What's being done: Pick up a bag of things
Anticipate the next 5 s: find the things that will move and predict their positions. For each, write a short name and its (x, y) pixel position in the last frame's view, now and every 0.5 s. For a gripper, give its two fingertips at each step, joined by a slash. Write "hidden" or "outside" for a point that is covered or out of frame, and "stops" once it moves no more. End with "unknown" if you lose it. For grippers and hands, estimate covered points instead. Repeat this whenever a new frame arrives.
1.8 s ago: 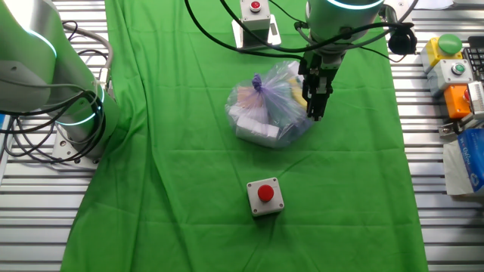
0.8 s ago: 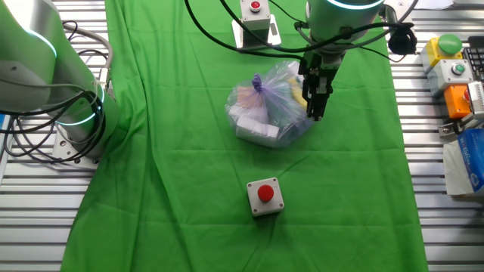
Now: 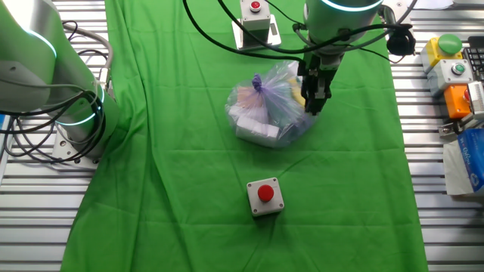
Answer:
gripper: (307, 84)/(309, 110) (308, 95)/(309, 101) stops

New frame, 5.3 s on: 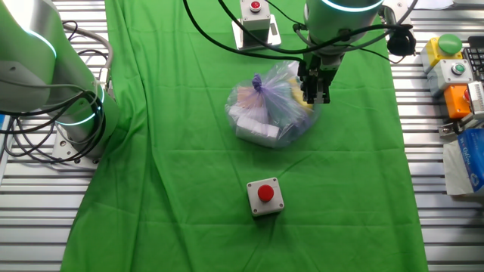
gripper: (308, 98)/(308, 98) (308, 98)/(308, 98) (308, 98)/(308, 98) (308, 97)/(308, 97) (308, 97)/(308, 97) (308, 98)/(308, 98) (304, 93)/(304, 93) (274, 75)/(274, 75) (264, 71)/(264, 71) stops

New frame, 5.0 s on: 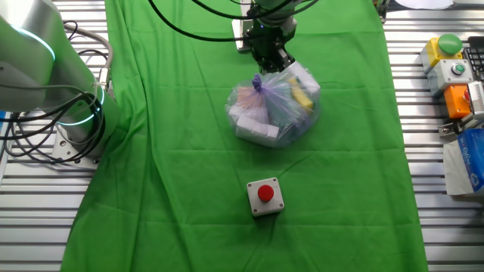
translucent purple plastic bag of items: (273, 104) (273, 104) (273, 104) (273, 104) (273, 104) (273, 104) (273, 104) (273, 104) (275, 105) (276, 106) (272, 93)
gripper: (265, 71)/(265, 71) (264, 71)/(264, 71) (250, 64)/(254, 67) (243, 62)/(260, 71) (245, 70)/(265, 78) (246, 76)/(266, 83) (246, 77)/(266, 83) (253, 80)/(260, 82) (260, 81)/(260, 81) (263, 78)/(264, 78) (265, 61)/(266, 61)

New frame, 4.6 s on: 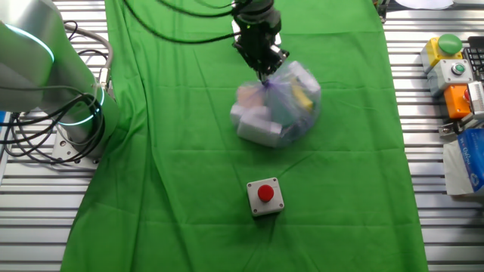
translucent purple plastic bag of items: (277, 106) (270, 90) (264, 74) (258, 59) (254, 42) (248, 37) (243, 34) stops
gripper: (263, 75)/(264, 75) (264, 55)/(265, 56) (259, 24)/(260, 25) (247, 1)/(248, 1) outside outside outside stops

